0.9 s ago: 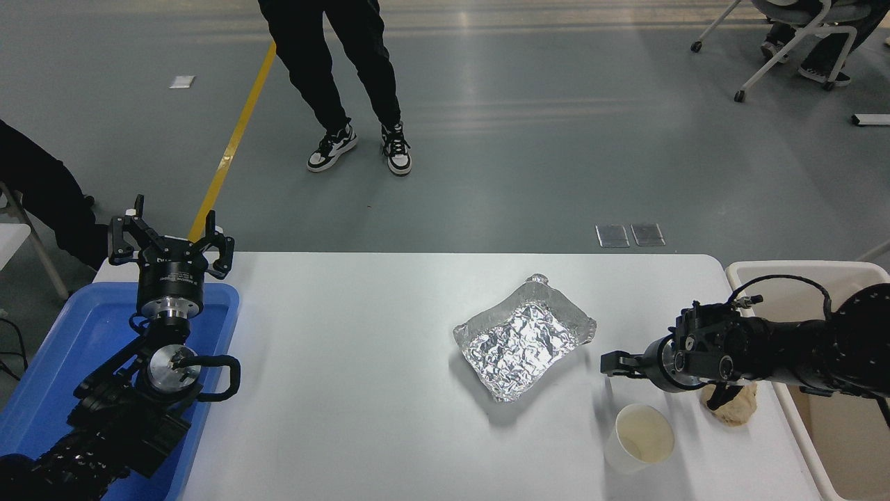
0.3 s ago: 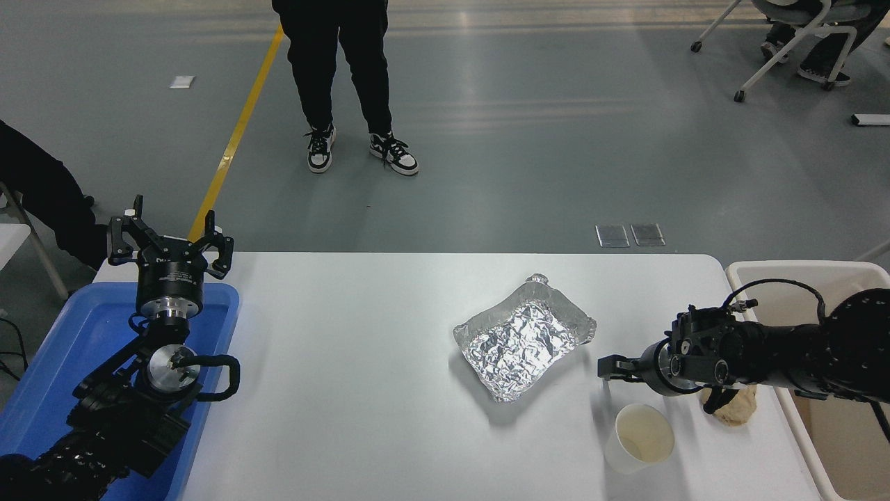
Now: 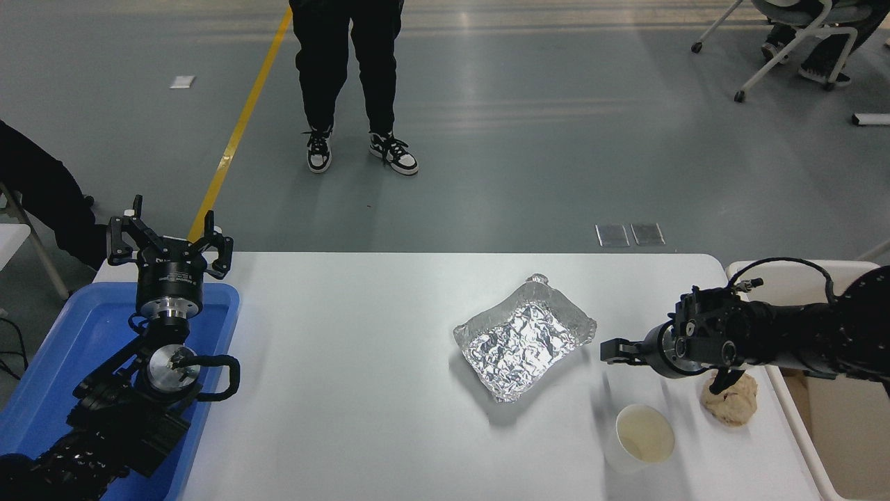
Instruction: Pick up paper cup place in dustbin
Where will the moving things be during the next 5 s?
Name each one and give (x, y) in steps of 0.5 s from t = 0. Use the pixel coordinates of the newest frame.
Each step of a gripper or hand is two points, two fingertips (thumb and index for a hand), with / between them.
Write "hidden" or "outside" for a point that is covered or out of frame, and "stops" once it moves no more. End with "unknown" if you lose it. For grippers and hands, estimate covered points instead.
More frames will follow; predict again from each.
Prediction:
white paper cup: (640, 438) (640, 438) (640, 438) (640, 438) (640, 438) (640, 438) (640, 438) (647, 435) (681, 415) (720, 304) (755, 244)
human hand on the left: outside outside outside (350, 6)/(330, 10) (350, 14)/(331, 22) (363, 27)/(342, 30) (385, 27)/(365, 26) (385, 39)/(364, 39) (384, 47)/(363, 47) stops
robot's right gripper: (614, 365)/(667, 372) (656, 287)/(718, 290) (671, 252)/(748, 251) (676, 281)/(761, 280) (667, 364)/(746, 365) (660, 428)/(728, 424) (647, 442)/(697, 441) (672, 441)/(672, 441) (702, 430)/(702, 430) (749, 314)/(749, 314) (784, 253)/(784, 253)

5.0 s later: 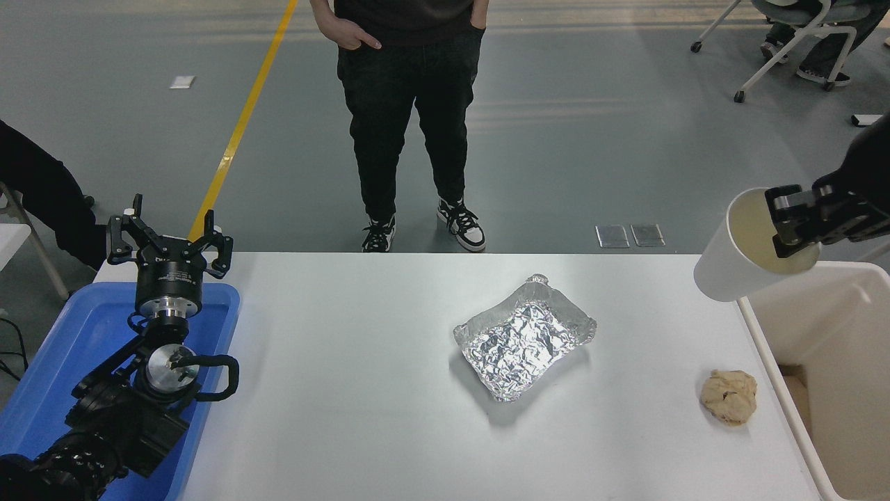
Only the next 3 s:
white paper cup: (752, 245) (866, 198) hidden (841, 376) hidden hidden hidden
robot's right gripper: (783, 253)/(783, 253) outside outside (886, 386)/(886, 386) (831, 381)/outside (841, 298)/outside (678, 284)/(751, 288)

